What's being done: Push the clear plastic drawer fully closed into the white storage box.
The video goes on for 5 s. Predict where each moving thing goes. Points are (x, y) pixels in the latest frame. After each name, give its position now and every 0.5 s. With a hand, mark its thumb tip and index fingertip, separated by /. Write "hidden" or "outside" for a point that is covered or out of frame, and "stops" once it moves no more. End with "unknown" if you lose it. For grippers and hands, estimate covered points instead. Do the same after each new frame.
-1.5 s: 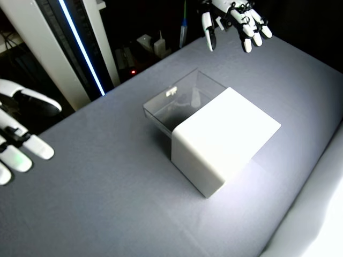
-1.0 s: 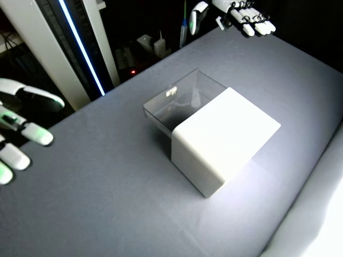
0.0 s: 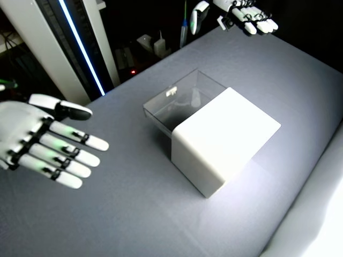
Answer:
clear plastic drawer: (191, 107) (191, 107) (191, 107) (191, 107) (191, 107) (191, 107) (191, 107) (191, 107) (191, 107) (191, 108) (194, 114)
white storage box: (222, 141) (222, 141) (222, 141) (222, 141) (222, 141) (222, 141) (222, 141) (222, 141) (222, 141) (223, 142) (227, 147)
left robot hand: (91, 114)/(107, 147) (94, 101)/(117, 129) (98, 88)/(127, 111) (99, 80)/(131, 100) (99, 74)/(132, 92) (110, 79)/(143, 92) (113, 72)/(147, 86) (114, 67)/(148, 80) (122, 65)/(157, 76) (127, 66)/(164, 73) (132, 73)/(168, 81)

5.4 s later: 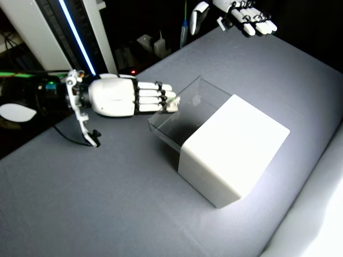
clear plastic drawer: (197, 118) (197, 118) (197, 118) (197, 119) (199, 131) (202, 134) (205, 134) (213, 138) (218, 142) (223, 146) (227, 150)
white storage box: (230, 151) (230, 151) (230, 151) (230, 151) (237, 157) stops
left robot hand: (136, 79)/(171, 88) (136, 79)/(171, 86) (132, 74)/(170, 83) (132, 76)/(170, 88) (134, 86)/(170, 98) (137, 85)/(174, 97) (141, 81)/(178, 89) (148, 83)/(186, 92) (152, 89)/(189, 99) (155, 94)/(192, 106) (159, 100)/(195, 114)

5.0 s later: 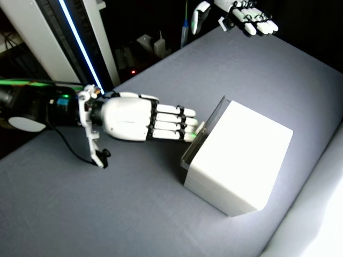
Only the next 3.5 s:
clear plastic drawer: (227, 150) (229, 151) (233, 153) (237, 157) stops
left robot hand: (159, 100)/(195, 114) (159, 101)/(195, 116) (160, 104)/(197, 120) (162, 109)/(199, 126) (158, 105)/(196, 121) (135, 100)/(172, 117) (105, 110)/(137, 135) (93, 124)/(115, 156)

